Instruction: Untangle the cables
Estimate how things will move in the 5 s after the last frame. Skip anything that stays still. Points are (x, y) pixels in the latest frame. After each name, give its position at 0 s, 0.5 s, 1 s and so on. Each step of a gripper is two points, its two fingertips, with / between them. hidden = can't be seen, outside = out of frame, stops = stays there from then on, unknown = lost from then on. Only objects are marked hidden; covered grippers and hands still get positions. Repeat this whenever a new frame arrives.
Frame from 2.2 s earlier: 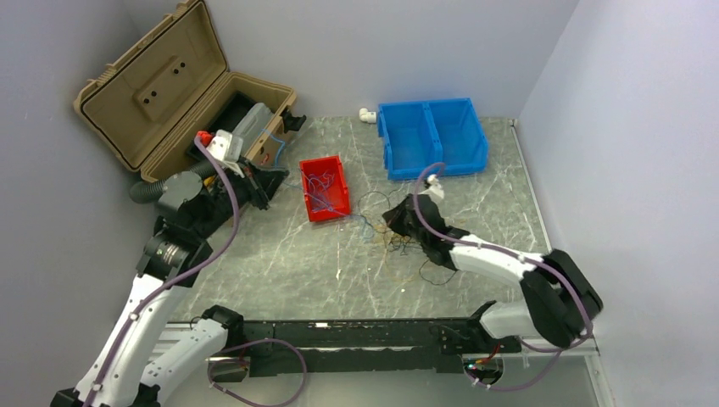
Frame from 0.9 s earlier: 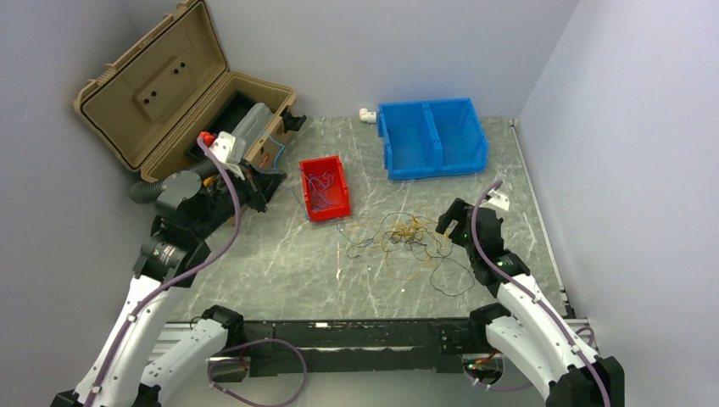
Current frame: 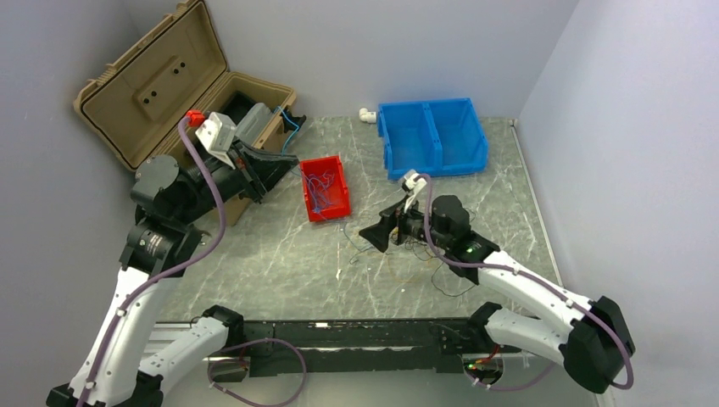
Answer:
blue cable: (317, 196) (332, 196) (346, 196) (363, 197) (361, 207) (348, 211) (343, 208) (325, 201) (321, 202) (314, 198) (311, 194)
purple cable: (321, 191) (322, 191) (324, 191) (327, 191) (333, 192) (340, 199) (340, 199) (335, 197) (333, 196) (328, 192) (321, 188)
yellow cable: (400, 239) (401, 237) (402, 235) (402, 234) (395, 244) (389, 250) stops
robot's left gripper: (297, 158)/(297, 158) (297, 161)/(297, 161) (281, 156)/(281, 156) (320, 180)/(320, 180) (338, 192)/(338, 192) (346, 189)/(349, 198) (349, 189)/(349, 189) (328, 177)/(328, 177) (327, 179)/(327, 179) (324, 178)/(324, 178) (302, 170)/(302, 170)
robot's right gripper: (359, 232)/(378, 214) (331, 232)/(348, 212) (337, 224)/(337, 224) (349, 164)/(349, 164) (342, 177)/(342, 176) (337, 178)/(337, 178) (334, 176)/(335, 176) (370, 191)/(393, 183) (363, 225)/(385, 208) (372, 208)/(373, 208) (432, 220)/(432, 220)

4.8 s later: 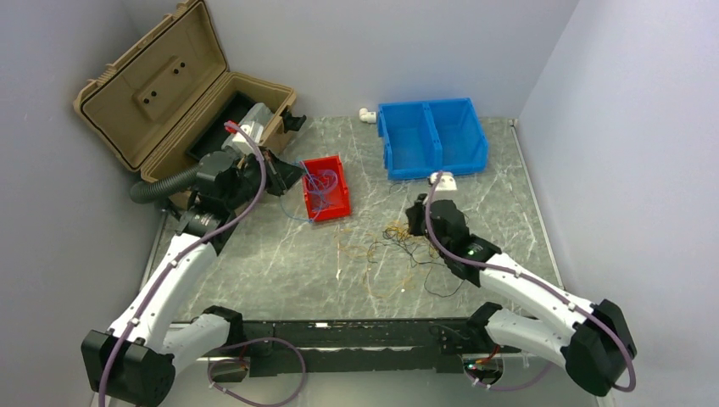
blue cable: (308, 195) (315, 193) (321, 193) stops
robot's left gripper: (306, 169)/(306, 169) (305, 171)/(305, 171) (320, 173)/(320, 173) (328, 178)/(328, 178) (316, 186)/(322, 188) (315, 170)/(327, 173) (313, 174)/(326, 177) (316, 180)/(331, 183) (329, 191)/(330, 191) (322, 184)/(322, 184) (314, 165)/(342, 172)
robot's right gripper: (408, 210)/(408, 210) (437, 230)/(437, 230) (436, 229)/(437, 229) (438, 228)/(438, 228) (437, 229)/(438, 229) (437, 229)/(438, 229) (437, 228)/(438, 229) (437, 228)/(438, 228) (437, 228)/(438, 228) (437, 229)/(438, 229) (415, 228)/(415, 228)

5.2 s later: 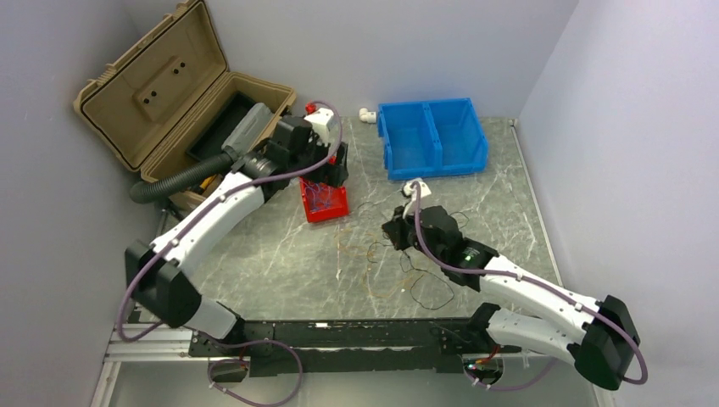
black cable: (416, 257) (416, 261) (416, 260) (416, 259) (434, 228) (447, 226) (452, 231) (452, 232) (452, 242) (445, 252) (431, 256)
yellow cable: (389, 250) (389, 250) (389, 250) (389, 250) (411, 216) (434, 211) (445, 214) (447, 214) (444, 220) (426, 226) (402, 228)
yellow cable: (411, 239) (411, 239) (410, 238) (408, 237) (431, 208) (447, 205) (454, 210) (456, 212) (457, 221) (451, 232) (436, 239)
robot's left gripper: (317, 165)/(347, 175) (345, 205)/(369, 220) (335, 206)/(361, 220) (328, 210)/(353, 225) (345, 229)/(365, 253) (376, 239)/(394, 267) (396, 230)/(415, 250) (397, 232)/(417, 245) (395, 239)/(395, 239) (354, 231)/(354, 231) (341, 224)/(341, 224)
robot's right gripper: (383, 225)/(384, 225) (388, 227)/(414, 220) (416, 229)/(443, 233) (420, 243)/(421, 243) (442, 177)/(443, 177) (459, 177)/(460, 177) (463, 178)/(463, 179) (465, 179)/(466, 179) (480, 182)/(480, 182) (491, 209)/(492, 209) (415, 224)/(447, 224)

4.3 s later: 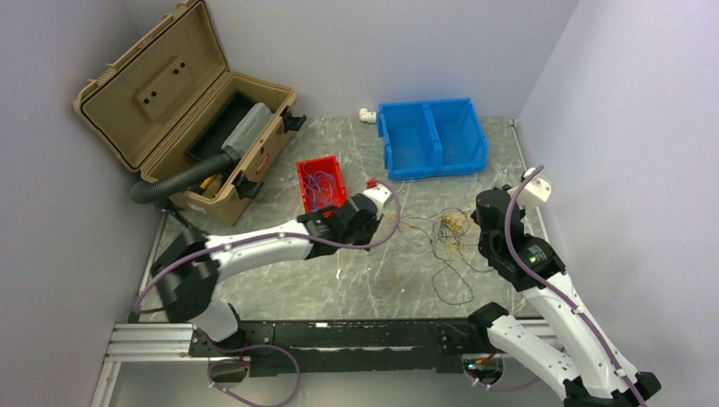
black cable: (449, 251) (436, 255) (422, 259) (417, 257) (423, 255) (430, 249) (432, 246) (426, 249) stops
yellow cable: (434, 225) (410, 227) (386, 230) (371, 223) (363, 209) (349, 202) (348, 193) (370, 184) (380, 172) (365, 166) (341, 170)
yellow cable: (456, 230) (441, 237) (425, 243) (423, 245) (437, 242) (445, 240) (450, 241) (450, 247) stops
robot's left gripper: (371, 234)/(371, 234) (341, 223)/(341, 223) (336, 219)/(336, 219) (331, 221)/(331, 221) (302, 204)/(302, 204) (276, 198)/(276, 198) (277, 173)/(277, 173) (328, 155)/(328, 155) (357, 119)/(357, 119) (340, 117)/(340, 117) (312, 136)/(312, 136)
robot's right gripper: (490, 200)/(491, 201) (439, 214)/(471, 222) (383, 246)/(412, 236) (374, 240)/(401, 230) (437, 220)/(438, 220) (461, 220)/(461, 221) (455, 227)/(455, 227) (430, 228)/(451, 235) (433, 226)/(457, 235) (420, 229)/(444, 234) (416, 210)/(438, 215)

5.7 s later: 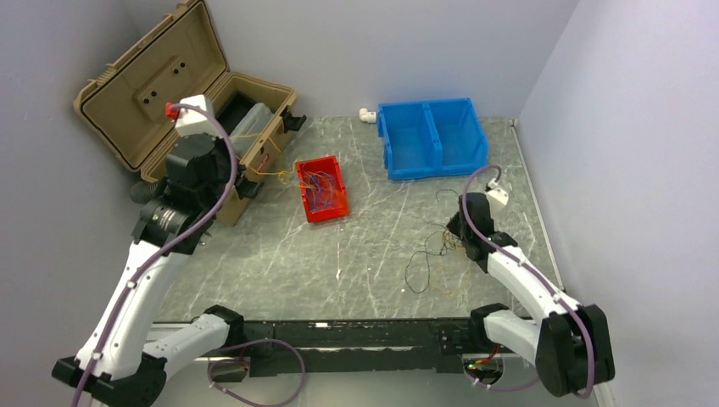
yellow cable: (279, 168) (286, 163) (343, 150) (388, 132) (404, 124) (404, 128) (404, 131) (404, 134) (404, 137) (403, 141) (403, 144)
robot's left gripper: (230, 143)/(230, 143) (250, 139)/(250, 139) (303, 114)/(303, 114) (364, 86)/(364, 86) (392, 91)/(392, 91) (386, 106)/(386, 106) (385, 112)/(400, 112) (371, 119)/(395, 124) (344, 185)/(369, 197) (319, 226)/(344, 240) (320, 220)/(345, 239)
robot's right gripper: (456, 220)/(456, 220) (450, 229)/(451, 229) (429, 227)/(449, 234) (441, 224)/(461, 233) (443, 224)/(463, 234) (444, 224)/(463, 234) (444, 224)/(463, 234) (442, 232)/(461, 241) (433, 198)/(448, 210) (421, 173)/(428, 189) (418, 167)/(424, 180)

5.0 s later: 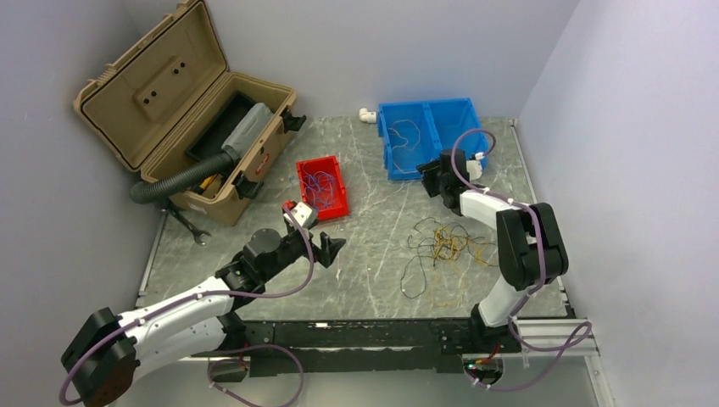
robot's left gripper: (320, 220)/(345, 239) (319, 219)/(344, 238) (320, 221)/(344, 240) (319, 219)/(344, 239) (327, 226)/(350, 248) (364, 226)/(383, 253) (403, 237)/(418, 258) (383, 233)/(401, 256) (351, 209)/(375, 234) (346, 205)/(372, 227) (345, 204)/(372, 226)
robot's right gripper: (418, 167)/(423, 180) (417, 167)/(418, 170) (416, 146)/(416, 147) (405, 119)/(415, 137) (423, 144)/(444, 160) (441, 205)/(468, 219) (448, 239)/(469, 254) (448, 221)/(464, 235) (436, 185)/(445, 201) (429, 181)/(437, 199) (431, 186)/(431, 186)

